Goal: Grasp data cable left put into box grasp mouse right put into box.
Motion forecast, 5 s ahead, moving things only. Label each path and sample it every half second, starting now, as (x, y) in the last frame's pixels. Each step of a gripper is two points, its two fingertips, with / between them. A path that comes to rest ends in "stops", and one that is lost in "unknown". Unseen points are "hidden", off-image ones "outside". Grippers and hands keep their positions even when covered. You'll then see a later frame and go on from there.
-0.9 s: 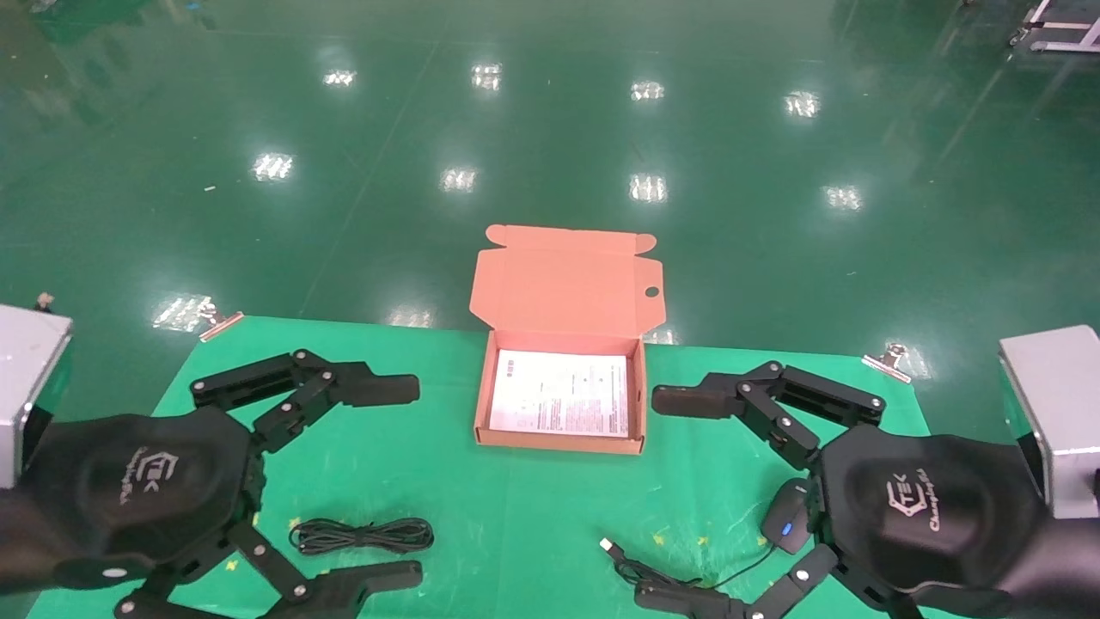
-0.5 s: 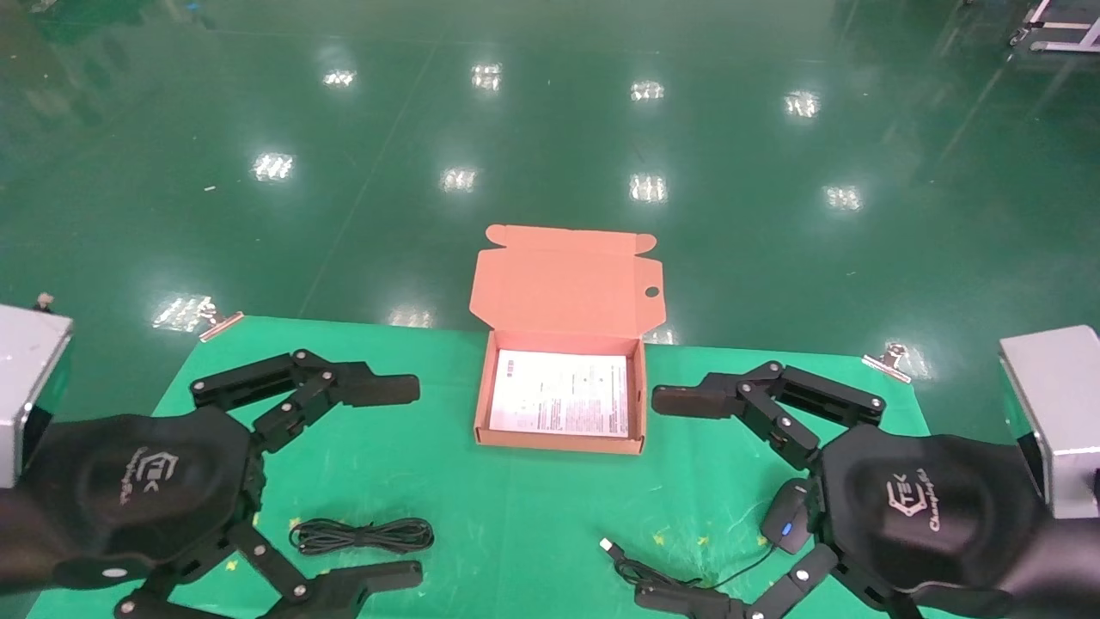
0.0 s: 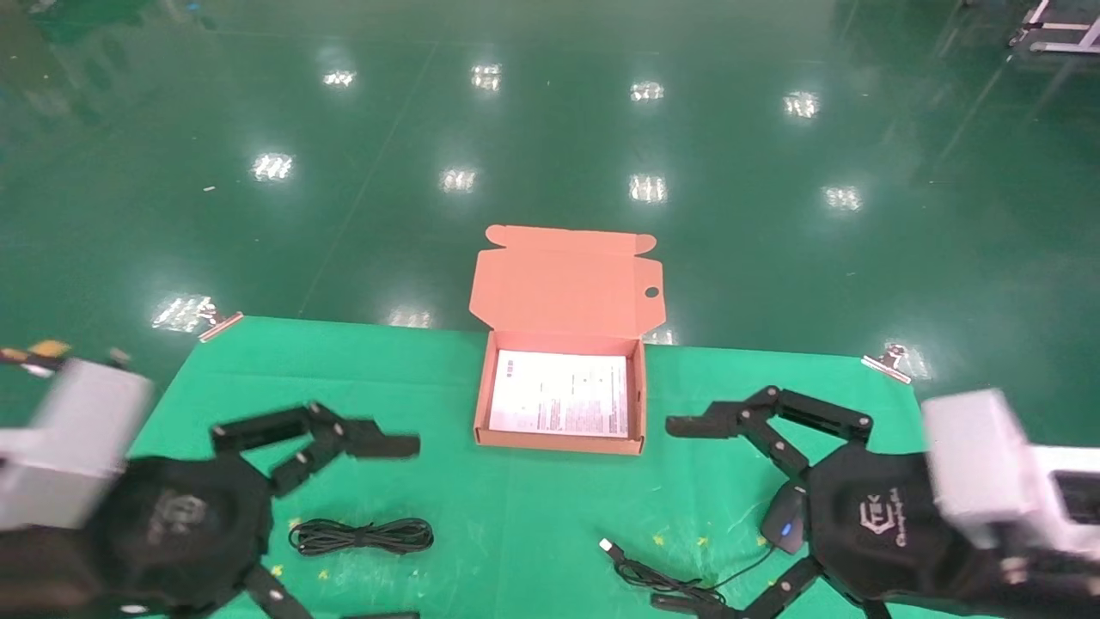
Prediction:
coiled black data cable: (361, 535) (361, 535) (361, 535) (361, 535) (361, 535) (361, 535) (361, 534) (361, 532) (360, 528) (351, 506) (352, 398)
black wired mouse: (791, 514) (791, 514) (791, 514) (791, 514) (791, 514) (791, 514) (791, 514) (791, 514) (791, 514) (785, 507) (700, 402)
robot's left gripper: (413, 610)/(417, 474) outside/(412, 536) (355, 613)/(372, 529) (350, 591)/(355, 517) (352, 576)/(345, 512) (348, 570)/(339, 509) (350, 565)/(343, 513) (352, 554)/(348, 525) (351, 545)/(350, 536) (343, 531)/(343, 526) (328, 419)/(328, 415)
robot's right gripper: (678, 597)/(680, 466) (743, 608)/(713, 510) (768, 615)/(728, 534) (739, 613)/(712, 536) outside/(688, 548) outside/(692, 549) (704, 617)/(691, 553) (697, 605)/(689, 566) (693, 591)/(691, 580) (706, 552)/(706, 548) (737, 383)/(737, 380)

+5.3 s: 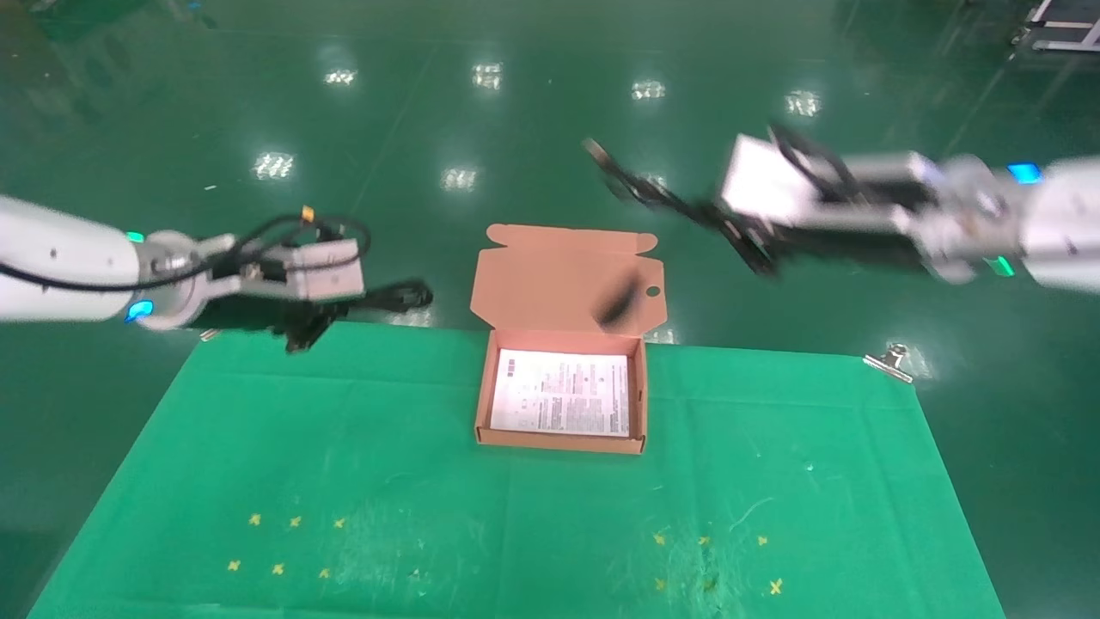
coiled black data cable: (359, 304) (394, 217) (368, 236) (333, 253) (323, 256) (323, 256) (323, 256) (466, 310) (564, 349) (560, 372) (557, 377)
black wired mouse: (619, 303) (588, 239) (564, 285) (543, 338) (520, 374) (531, 390) (541, 397) (538, 399) (537, 403) (538, 403) (528, 402)
robot's left gripper: (344, 328)/(344, 324) (372, 238)/(371, 234) (347, 251)/(346, 247) (306, 269)/(305, 264) (300, 271)/(299, 266) (299, 271)/(299, 267) (316, 277)/(315, 273) (449, 317)/(449, 313) (538, 350)/(538, 346) (544, 355)/(544, 349) (523, 286)/(523, 263)
robot's right gripper: (691, 243)/(692, 240) (600, 115)/(601, 110) (572, 165)/(573, 161) (548, 248)/(548, 244) (553, 314)/(554, 311) (566, 347)/(568, 344) (569, 343)/(571, 336) (653, 301)/(664, 273) (723, 290)/(751, 232) (731, 294)/(765, 224) (748, 261)/(783, 186)

